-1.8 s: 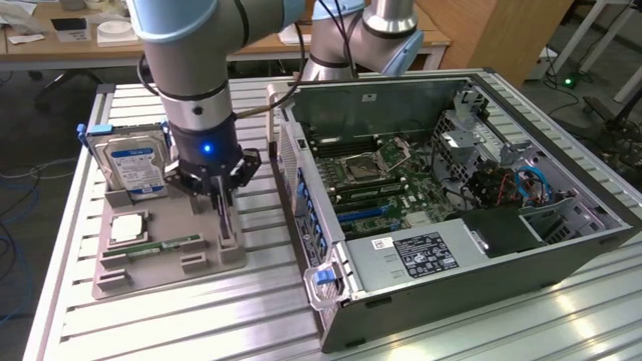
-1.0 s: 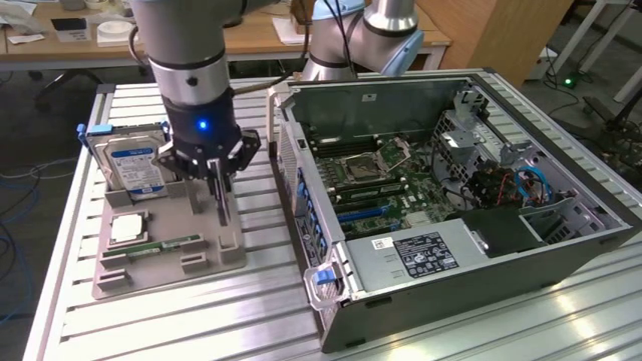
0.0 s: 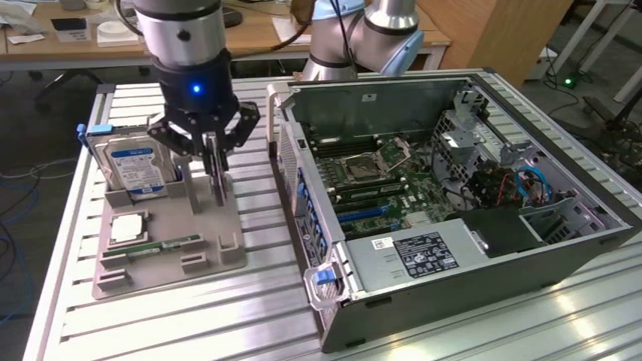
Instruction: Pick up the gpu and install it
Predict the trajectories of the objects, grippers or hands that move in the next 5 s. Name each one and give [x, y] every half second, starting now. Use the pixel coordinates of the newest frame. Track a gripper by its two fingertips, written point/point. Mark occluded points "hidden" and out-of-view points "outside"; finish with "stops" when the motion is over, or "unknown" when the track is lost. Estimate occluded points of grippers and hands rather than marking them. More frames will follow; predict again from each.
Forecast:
graphics card: [215, 163] [213, 150] [211, 137] [209, 123] [208, 112] [209, 103] [218, 97] [238, 96] [258, 95] [278, 94] [293, 94]
gripper: [223, 166]/[210, 168] [221, 154]/[208, 156] [219, 142]/[205, 144] [217, 128]/[203, 130] [215, 114]/[200, 116] [214, 105]/[199, 106] [229, 103]/[214, 105] [248, 102]/[233, 104] [266, 100]/[252, 102] [282, 99]/[269, 101] [296, 98]/[283, 100]

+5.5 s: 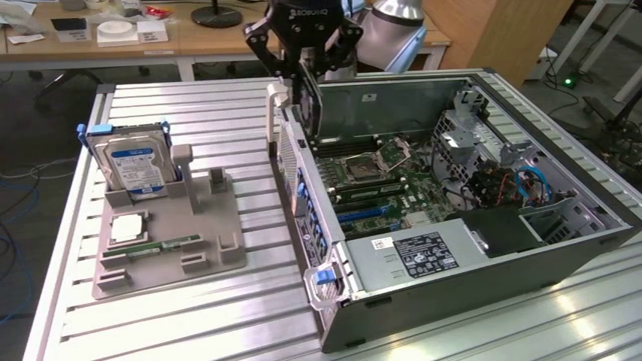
graphics card: [308, 94] [320, 94] [332, 93] [342, 93] [353, 93] [363, 93] [373, 93] [384, 93] [395, 92] [406, 91] [415, 91]
gripper: [310, 98]/[296, 99] [321, 97]/[308, 99] [333, 97]/[320, 99] [345, 97]/[332, 98] [353, 97]/[340, 99] [360, 97]/[348, 99] [370, 97]/[359, 98] [381, 97]/[369, 98] [391, 96]/[380, 98] [403, 96]/[392, 97] [413, 96]/[402, 97]

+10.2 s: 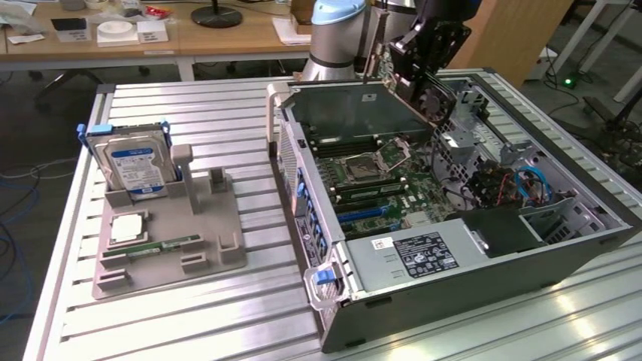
graphics card: [415, 88] [413, 88] [411, 88] [409, 87] [407, 87] [406, 87] [405, 87] stops

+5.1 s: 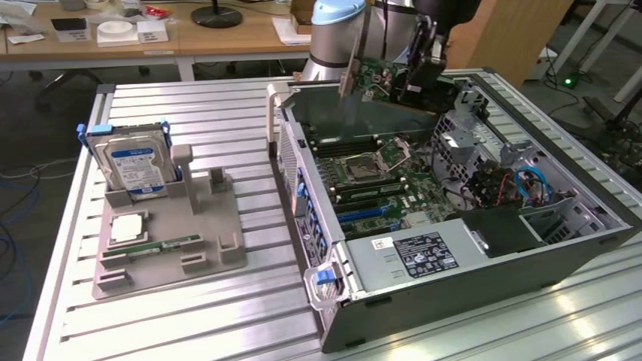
graphics card: [400, 86] [401, 87] [401, 88] [400, 89] [400, 91] [401, 93] [401, 94] [402, 96] [402, 97] [401, 100] [400, 104]
gripper: [406, 93]/[406, 100] [408, 94]/[409, 101] [408, 96]/[410, 103] [407, 97]/[410, 104] [407, 99]/[410, 106] [407, 100]/[410, 108] [406, 101]/[411, 109] [406, 102]/[411, 110] [406, 104]/[411, 111] [405, 108]/[410, 115] [405, 111]/[410, 118]

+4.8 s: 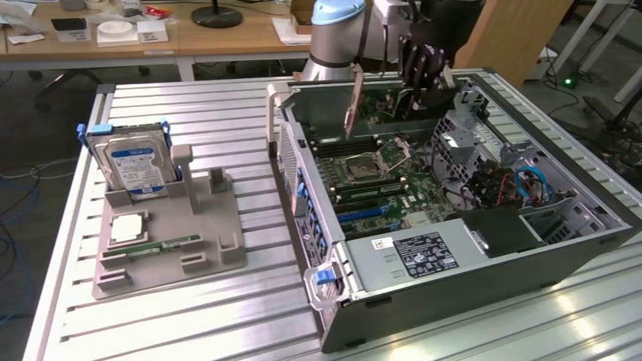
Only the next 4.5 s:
graphics card: [400, 102] [399, 106] [397, 110] [395, 115] [394, 119] [390, 123] [386, 129] [386, 135] [385, 142] [384, 145]
gripper: [405, 110]/[410, 117] [406, 113]/[410, 120] [404, 116]/[409, 123] [400, 119]/[405, 126] [399, 123]/[403, 131] [392, 128]/[397, 136] [391, 134]/[395, 142] [392, 141]/[396, 149] [390, 146]/[394, 154] [391, 153]/[396, 161]

